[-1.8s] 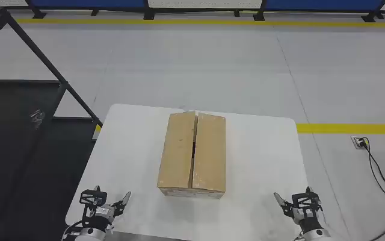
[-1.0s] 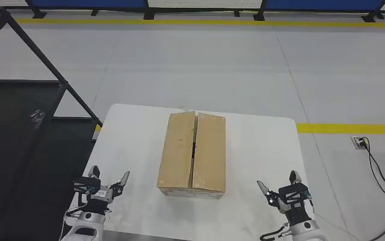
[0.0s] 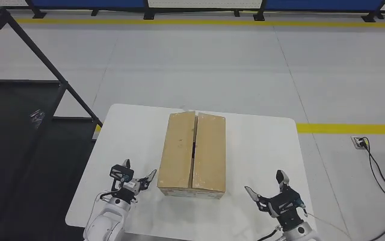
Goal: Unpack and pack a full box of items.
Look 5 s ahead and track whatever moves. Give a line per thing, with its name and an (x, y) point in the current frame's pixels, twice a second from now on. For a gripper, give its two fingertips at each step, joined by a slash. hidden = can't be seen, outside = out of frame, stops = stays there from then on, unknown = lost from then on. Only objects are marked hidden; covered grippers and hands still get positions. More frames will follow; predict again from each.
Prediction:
cardboard box: (192, 155) (198, 156) (202, 156) (203, 156) (206, 156) (210, 155) stops
robot's left gripper: (124, 160)/(157, 171) (143, 161)/(172, 177) (148, 161)/(177, 178) (152, 162)/(181, 181) (162, 162)/(189, 185) (172, 161)/(197, 186) (164, 157)/(191, 180) (137, 155)/(167, 169) (137, 155)/(168, 170) (139, 156)/(169, 171) (135, 158)/(166, 172)
robot's right gripper: (243, 189)/(281, 171) (243, 193)/(279, 173) (238, 197)/(272, 174) (235, 197)/(269, 172) (233, 202)/(266, 173) (235, 202)/(269, 173) (224, 204)/(258, 175) (199, 219)/(234, 187) (192, 219)/(227, 187) (185, 209)/(216, 187) (193, 198)/(222, 182)

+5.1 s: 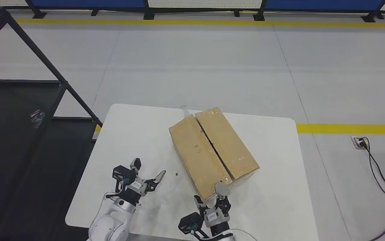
cardboard box: (212, 154) (214, 152) (216, 149) stops
robot's left gripper: (135, 158)/(166, 172) (136, 158)/(167, 172) (139, 159)/(170, 175) (141, 159)/(172, 176) (138, 160)/(172, 178) (138, 158)/(172, 177) (135, 158)/(167, 174) stops
robot's right gripper: (194, 197)/(223, 182) (203, 194)/(234, 180) (216, 191)/(249, 178) (226, 188)/(262, 177) (218, 191)/(259, 176) (223, 181)/(261, 169) (235, 170)/(259, 166) (245, 165)/(260, 164) (249, 160)/(254, 162) (248, 164)/(251, 163) (236, 164)/(242, 164)

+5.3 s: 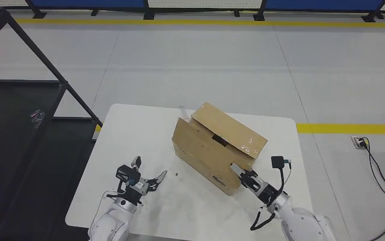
cardboard box: (219, 148) (218, 154) (218, 155) (218, 155) (218, 155) (213, 153) (204, 150) (198, 149) (196, 148) (198, 149) (202, 150)
clear tape strip: (183, 113) (183, 114) (183, 116) (183, 116) (183, 116) (178, 116) (169, 118) (163, 118) (161, 119) (160, 120) (158, 125)
robot's left gripper: (135, 156)/(167, 172) (121, 152)/(154, 162) (115, 141)/(149, 151) (124, 130)/(155, 143) (125, 131)/(157, 144) (123, 133)/(155, 146) (119, 135)/(151, 146) (112, 136)/(145, 145) (117, 134)/(149, 144) (127, 135)/(157, 148) (130, 140)/(160, 154)
robot's right gripper: (230, 164)/(233, 163) (228, 168)/(228, 168) (230, 181)/(238, 170) (245, 195)/(263, 175) (250, 166)/(267, 165) (246, 150)/(262, 153) (235, 142)/(252, 144) (226, 138)/(243, 139) (237, 138)/(253, 140) (237, 138)/(254, 140) (252, 134)/(264, 138)

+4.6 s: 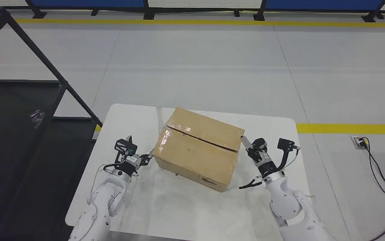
cardboard box: (199, 149) (203, 151) (206, 152) stops
clear tape strip: (160, 120) (158, 126) (156, 130) (156, 133) (156, 134) stops
robot's left gripper: (127, 136)/(158, 149) (131, 140)/(161, 155) (140, 145)/(169, 164) (145, 150)/(173, 171) (125, 151)/(156, 166) (110, 152)/(143, 162) (115, 152)/(147, 165) (127, 147)/(156, 161) (133, 139)/(161, 154) (143, 131)/(170, 147) (132, 129)/(162, 142)
robot's right gripper: (241, 137)/(257, 140) (250, 134)/(263, 138) (247, 133)/(260, 135) (248, 133)/(260, 134) (242, 142)/(258, 137) (237, 148)/(251, 144) (249, 147)/(261, 144) (256, 149)/(270, 145) (247, 145)/(261, 143) (258, 147)/(271, 146) (260, 146)/(269, 145)

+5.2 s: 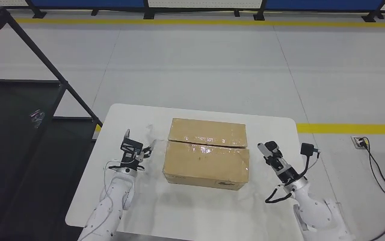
clear tape strip: (152, 136) (149, 140) (146, 142) (144, 144) (142, 145) (141, 148) stops
robot's left gripper: (124, 129)/(157, 140) (111, 133)/(146, 143) (108, 134)/(141, 144) (95, 135)/(131, 139) (87, 144)/(123, 147) (92, 150)/(125, 155) (100, 152)/(133, 160) (103, 151)/(139, 163) (97, 149)/(136, 162) (101, 147)/(135, 156) (106, 146)/(136, 157)
robot's right gripper: (259, 145)/(267, 144) (261, 143)/(268, 143) (262, 142)/(268, 143) (261, 140)/(267, 142) (259, 138)/(265, 140) (258, 138)/(265, 140) (257, 139)/(263, 140) (258, 137)/(264, 137) (256, 137)/(265, 138) (253, 153)/(253, 150) (257, 154)/(247, 151)

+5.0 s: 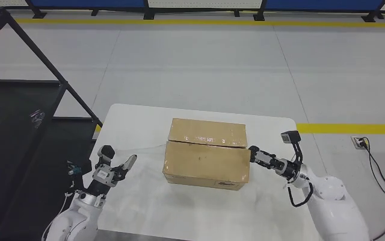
cardboard box: (206, 154) (206, 154) (205, 161) (205, 165) (205, 166) (205, 166) (205, 164) (205, 160) (205, 157) (205, 163) (205, 161)
robot's left gripper: (106, 146)/(136, 157) (111, 144)/(141, 159) (132, 154)/(157, 178) (143, 165)/(165, 191) stops
robot's right gripper: (257, 154)/(247, 151) (260, 178)/(243, 167) (237, 222)/(236, 194) (244, 209)/(234, 184) (259, 164)/(242, 156) (241, 147)/(233, 156) (241, 134)/(235, 150) (245, 104)/(240, 122) (236, 90)/(238, 108) (233, 97)/(239, 114) (239, 91)/(236, 106)

